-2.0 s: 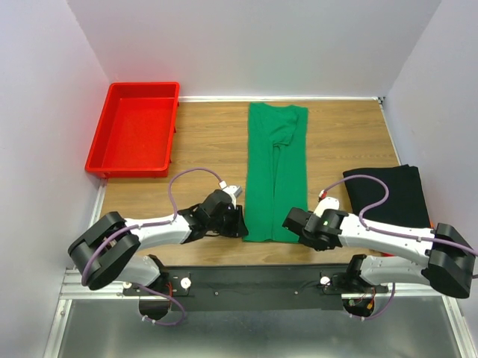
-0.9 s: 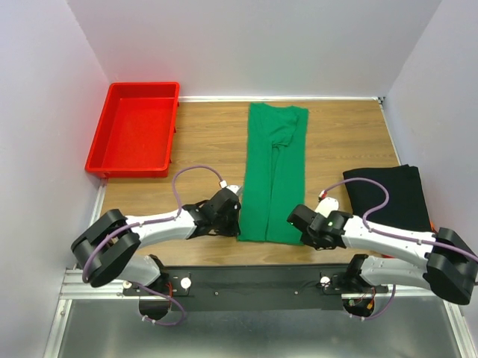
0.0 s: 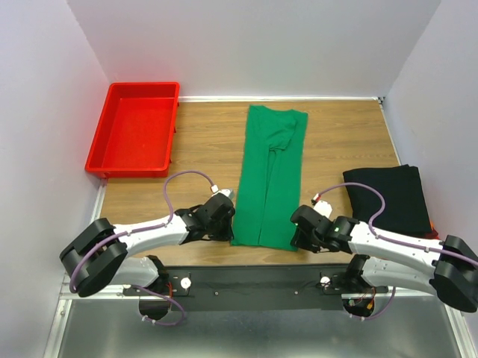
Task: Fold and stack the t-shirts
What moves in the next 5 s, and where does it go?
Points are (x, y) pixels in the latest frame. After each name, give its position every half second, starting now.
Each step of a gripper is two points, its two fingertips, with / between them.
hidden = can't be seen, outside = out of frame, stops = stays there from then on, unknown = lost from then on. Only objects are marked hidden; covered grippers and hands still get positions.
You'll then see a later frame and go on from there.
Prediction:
green t-shirt: (271, 179) (271, 180) (273, 174) (273, 160) (274, 155) (276, 149) (276, 147) (277, 146) (277, 145) (276, 144) (272, 146)
robot's left gripper: (234, 237)/(234, 237) (235, 239)/(235, 239) (246, 222)/(246, 222) (246, 176)/(246, 176) (245, 158)/(245, 158) (251, 144)/(251, 144) (251, 141)/(253, 141) (243, 135)/(243, 135) (257, 145)/(257, 145) (256, 141)/(258, 140) (248, 146)/(251, 146)
robot's right gripper: (292, 242)/(299, 244) (293, 245)/(293, 245) (290, 225)/(290, 225) (293, 178)/(293, 178) (298, 166)/(298, 166) (299, 158)/(299, 158) (300, 150)/(304, 152) (297, 147)/(308, 153) (287, 151)/(296, 155) (283, 147)/(292, 150) (279, 147)/(289, 150)

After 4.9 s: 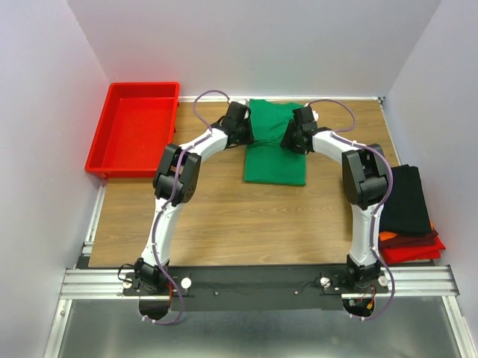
green t-shirt: (276, 143) (255, 158) (253, 181) (255, 182) (258, 188) (261, 195) (261, 195) (261, 195) (261, 195) (261, 192) (258, 189)
robot's left gripper: (250, 141)/(253, 141) (237, 160)/(239, 159) (222, 176)/(224, 176) (232, 206)/(232, 206) (236, 225)/(236, 225) (237, 202)/(237, 202) (229, 194)/(229, 194) (228, 184)/(228, 184) (245, 196)/(245, 196) (241, 195)/(241, 195) (233, 192)/(233, 192)
robot's right gripper: (281, 146)/(291, 150) (261, 164)/(272, 167) (256, 192)/(267, 193) (253, 189)/(265, 190) (263, 199)/(275, 199) (268, 195)/(280, 196) (274, 194)/(286, 194) (280, 197)/(291, 198) (285, 197)/(288, 198) (287, 200)/(289, 200) (285, 195)/(287, 195)

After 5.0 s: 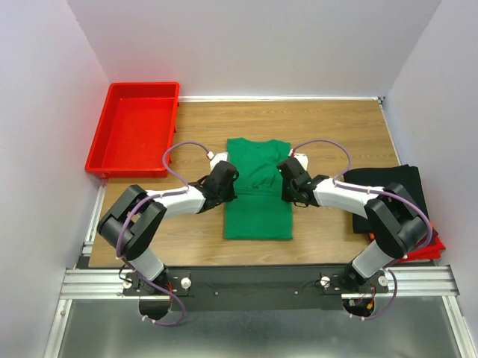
green t-shirt: (258, 189) (257, 189) (257, 189) (257, 189) (257, 189) (257, 189) (257, 187) (257, 176) (256, 173) (259, 188) (259, 203)
robot's left gripper: (233, 192)/(233, 192) (224, 185)/(226, 185) (214, 219)/(220, 218) (218, 228)/(225, 227) (223, 231)/(228, 230) (226, 231)/(228, 231) (229, 227)/(229, 227) (231, 189)/(231, 189) (233, 188)/(233, 188) (231, 227)/(231, 227) (237, 252)/(237, 252)
robot's right gripper: (285, 195)/(287, 195) (280, 194)/(290, 195) (286, 226)/(296, 228) (284, 235)/(294, 238) (282, 235)/(291, 239) (282, 234)/(288, 237) (286, 230)/(286, 230) (281, 195)/(281, 195) (282, 190)/(282, 190) (293, 230)/(293, 230) (295, 244)/(295, 244)

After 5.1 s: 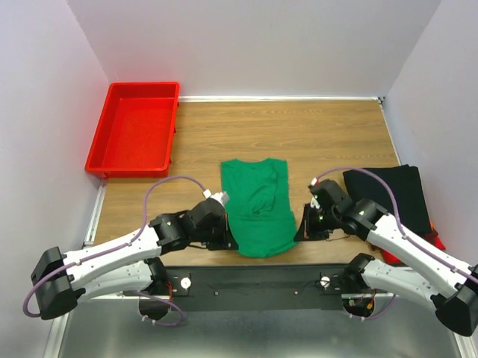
green t-shirt: (258, 207) (257, 194) (254, 179) (252, 172) stops
robot's left gripper: (238, 247)/(238, 247) (228, 204)/(228, 204) (223, 154)/(223, 154) (214, 136)/(224, 132) (214, 156)/(223, 153) (221, 157)/(224, 156) (222, 160)/(222, 160) (222, 157)/(222, 157) (215, 155)/(221, 154) (219, 160)/(223, 160) (223, 160)/(223, 160)
robot's right gripper: (295, 238)/(295, 238) (292, 200)/(292, 200) (283, 146)/(284, 147) (274, 133)/(290, 137) (272, 152)/(283, 154) (268, 156)/(276, 158) (266, 158)/(275, 160) (268, 154)/(277, 157) (266, 150)/(274, 152) (266, 148)/(271, 149) (270, 150)/(270, 150)

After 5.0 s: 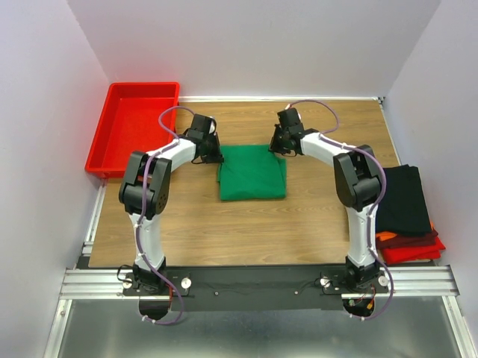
green t-shirt: (252, 172) (254, 169) (256, 174) (256, 177) (256, 177) (256, 179) (256, 180) (263, 176) (274, 170) (297, 158) (334, 153)
robot's left gripper: (223, 160)/(223, 160) (227, 155)/(227, 155) (230, 160)/(230, 160) (222, 160)/(232, 159) (249, 155)/(251, 156) (261, 182)/(262, 182) (261, 183)/(262, 183) (261, 182)/(262, 182) (246, 145)/(246, 145) (243, 153)/(244, 153) (243, 161)/(243, 161)
robot's right gripper: (270, 150)/(270, 150) (276, 143)/(276, 143) (284, 152)/(284, 152) (283, 153)/(299, 158) (283, 170)/(296, 174) (285, 183)/(296, 187) (280, 175)/(293, 181) (279, 177)/(279, 177) (298, 174)/(298, 174) (320, 158)/(320, 158) (357, 141)/(357, 141)

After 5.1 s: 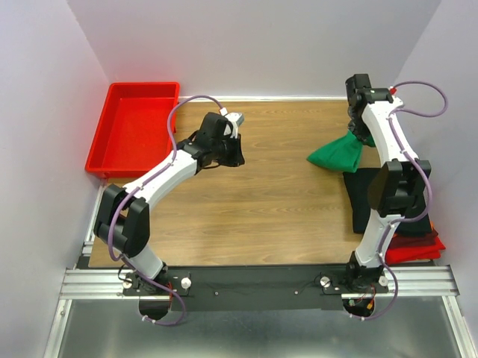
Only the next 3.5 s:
green t-shirt: (342, 152) (362, 150) (382, 148) (383, 162) (383, 185) (387, 197) stops
robot's left gripper: (243, 161)/(244, 161) (245, 161)/(245, 161) (245, 160)/(246, 160) (246, 160)/(247, 160) (253, 166)/(253, 166) (253, 167)/(254, 167) (233, 148)/(235, 148) (215, 137)/(219, 137)
robot's right gripper: (362, 140)/(362, 140) (383, 139)/(383, 139) (400, 129)/(400, 129) (410, 141)/(410, 141) (393, 168)/(410, 190) (373, 161)/(392, 183) (290, 149)/(312, 159) (283, 140)/(305, 148)

